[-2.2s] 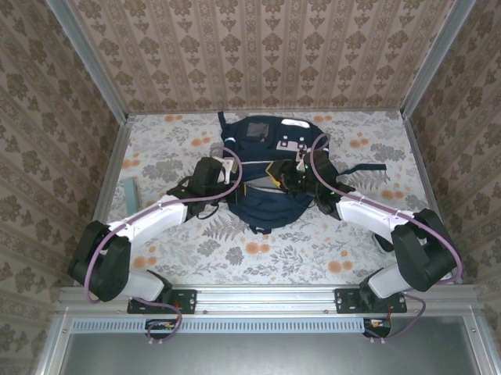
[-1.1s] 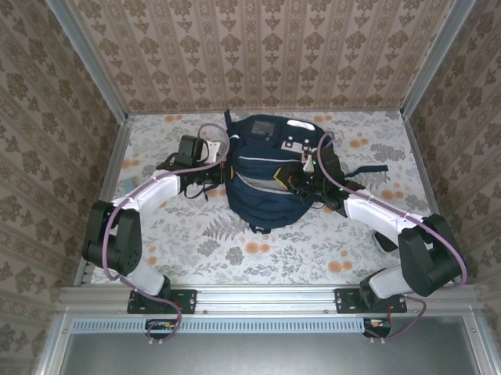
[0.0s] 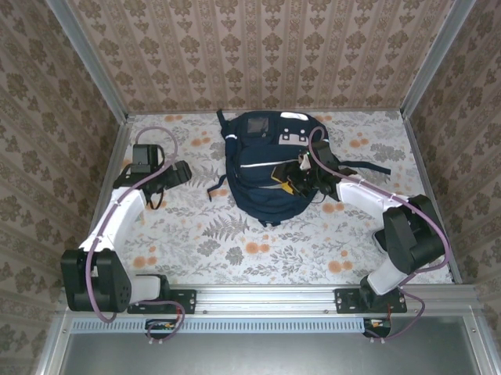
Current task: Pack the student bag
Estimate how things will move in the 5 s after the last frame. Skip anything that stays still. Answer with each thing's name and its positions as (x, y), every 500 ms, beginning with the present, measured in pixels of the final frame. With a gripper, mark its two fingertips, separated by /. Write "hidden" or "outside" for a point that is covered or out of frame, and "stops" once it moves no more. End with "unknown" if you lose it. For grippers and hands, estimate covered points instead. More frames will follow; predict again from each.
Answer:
navy blue backpack: (275, 166) (275, 166) (275, 166) (275, 166) (275, 166) (275, 166) (275, 166) (275, 165) (274, 172) (273, 177) (273, 177)
black pencil case: (402, 230) (402, 230) (402, 230) (398, 224) (390, 214) (361, 199) (357, 198) (354, 198) (338, 192) (315, 186) (304, 182)
robot's left gripper: (160, 181)/(184, 172) (173, 181)/(197, 173) (179, 182)/(203, 174) (181, 182)/(205, 175) (188, 179)/(213, 174) (244, 174)/(262, 185) (264, 171)/(273, 185) (269, 177)/(271, 181) (269, 155)/(269, 155) (275, 157)/(275, 158) (275, 156)/(275, 156)
robot's right gripper: (273, 176)/(282, 185) (330, 182)/(353, 197) (381, 212)/(402, 234) (384, 225)/(402, 248) (373, 220)/(387, 233) (347, 203)/(361, 213) (342, 201)/(357, 211) (341, 201)/(355, 211) (327, 198)/(342, 205) (301, 193)/(316, 198) (294, 181)/(316, 188)

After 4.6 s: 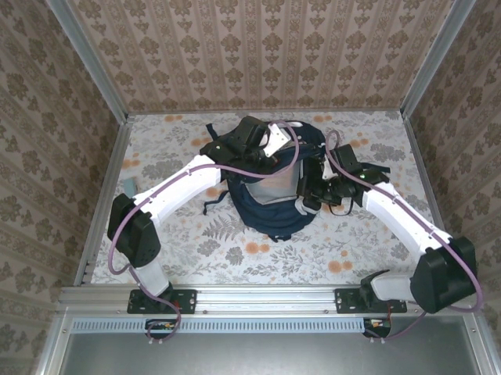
navy blue backpack: (273, 177) (273, 177) (273, 177) (274, 176) (275, 172) (275, 171) (276, 170) (277, 168) stops
black pencil case: (311, 185) (303, 181) (296, 177) (295, 173) hidden hidden hidden hidden hidden hidden hidden
robot's left gripper: (275, 157)/(275, 157) (275, 156)/(275, 156) (276, 157)/(276, 157) (279, 160)/(279, 161) (283, 159)/(283, 159) (286, 161)/(286, 161) (290, 161)/(290, 161) (260, 155)/(275, 156) (231, 177)/(239, 172) (238, 176)/(243, 170) (244, 170)/(244, 170)
robot's right gripper: (299, 191)/(315, 196) (294, 180)/(318, 188) (301, 198)/(316, 201) (294, 189)/(303, 192) (302, 167)/(309, 172) (296, 159)/(299, 163) (311, 184)/(318, 191) (317, 194)/(336, 205) (288, 199)/(310, 206) (282, 201)/(305, 206) (274, 201)/(295, 205)

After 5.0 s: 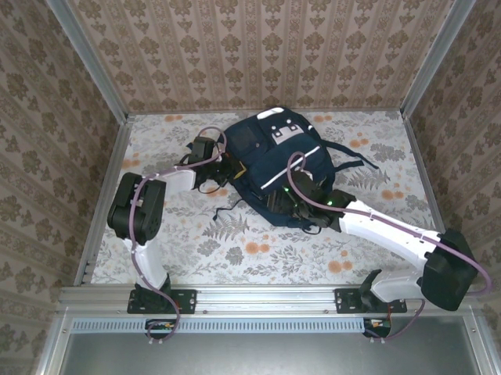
navy blue backpack: (279, 167) (282, 167) (286, 168) (288, 168) (287, 167) (287, 167) (276, 170) (268, 170) stops
robot's left gripper: (244, 170)/(244, 170) (250, 163)/(250, 163) (254, 165)/(254, 165) (254, 165)/(254, 165) (253, 166)/(253, 166) (248, 169)/(248, 169) (230, 169)/(234, 163) (218, 185)/(225, 175) (230, 183)/(234, 176) (233, 175)/(233, 175) (229, 174)/(229, 174)
robot's right gripper: (274, 201)/(295, 205) (254, 205)/(273, 209) (262, 196)/(275, 202) (269, 197)/(278, 201) (273, 199)/(273, 199) (287, 208)/(288, 208) (264, 208)/(265, 208) (234, 200)/(235, 200) (236, 202)/(236, 202) (238, 201)/(239, 201) (269, 203)/(269, 203)

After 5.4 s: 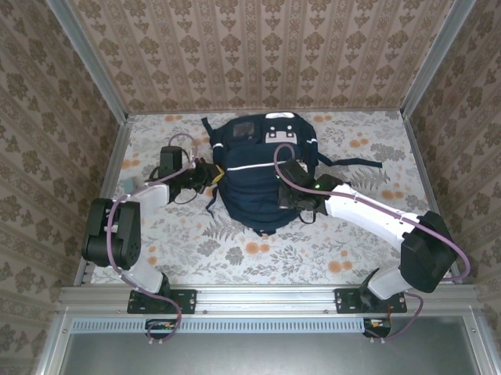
navy blue backpack: (264, 170) (253, 170) (251, 168) (252, 168) (252, 168) (250, 170) (248, 171) (246, 173) (245, 173) (247, 174) (254, 178)
robot's left gripper: (221, 173)/(221, 173) (197, 181)/(202, 171) (211, 192)/(215, 182) (218, 189)/(218, 188) (218, 190)/(218, 190) (217, 190)/(217, 190) (202, 192)/(206, 188) (201, 202)/(208, 192) (210, 197)/(211, 196) (209, 197)/(210, 197) (199, 198)/(209, 186)
robot's right gripper: (288, 197)/(288, 197) (246, 199)/(246, 199) (237, 201)/(237, 201) (243, 202)/(243, 202) (275, 190)/(276, 190) (289, 173)/(290, 173) (286, 181)/(286, 181) (252, 202)/(253, 202) (249, 203)/(250, 203) (272, 188)/(272, 188) (297, 187)/(297, 187)

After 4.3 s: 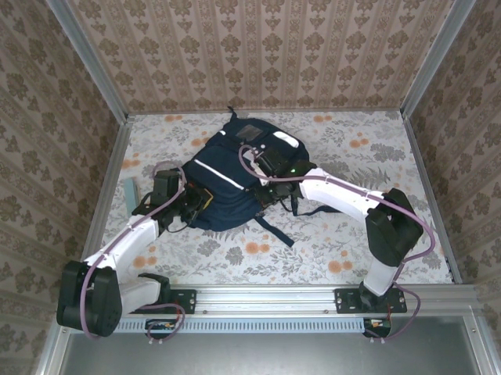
navy blue backpack: (244, 173) (251, 177) (257, 180) (261, 183) (261, 184) (261, 184) (262, 184) (263, 184) stops
robot's left gripper: (209, 197)/(209, 197) (203, 202)/(211, 191) (204, 188)/(217, 179) (235, 174)/(241, 171) (263, 171)/(265, 170) (263, 171)/(267, 169) (274, 166)/(276, 165) (280, 172)/(282, 172) stops
robot's right gripper: (262, 197)/(262, 196) (279, 187)/(279, 187) (297, 181)/(315, 181) (279, 179)/(298, 180) (277, 191)/(294, 191) (275, 199)/(290, 197) (282, 197)/(293, 194) (276, 203)/(288, 198) (279, 208)/(285, 205) (278, 214)/(281, 212) (263, 221)/(269, 217)

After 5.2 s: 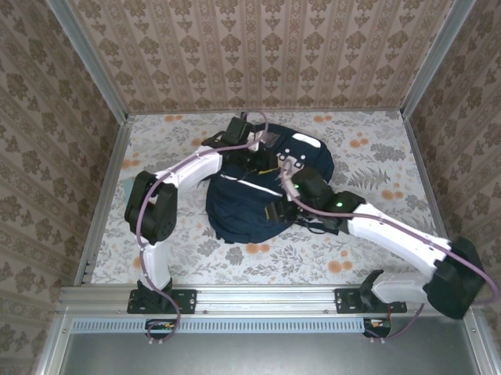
navy blue backpack: (266, 182) (267, 182) (268, 182) (268, 182) (270, 181) (271, 180) (273, 182) stops
robot's left gripper: (271, 169)/(278, 167) (248, 185)/(258, 183) (259, 211)/(269, 212) (264, 214)/(271, 215) (262, 214)/(262, 214) (253, 200)/(253, 200) (272, 206)/(272, 206) (276, 206)/(276, 206) (275, 206)/(275, 206) (274, 206)/(274, 206) (239, 196)/(239, 196)
robot's right gripper: (268, 210)/(281, 204) (285, 194)/(298, 199) (280, 193)/(288, 198) (279, 194)/(285, 198) (285, 194)/(286, 195) (294, 178)/(304, 184) (300, 192)/(311, 203) (305, 196)/(309, 200) (301, 191)/(311, 200) (303, 196)/(304, 197) (311, 188)/(311, 189)

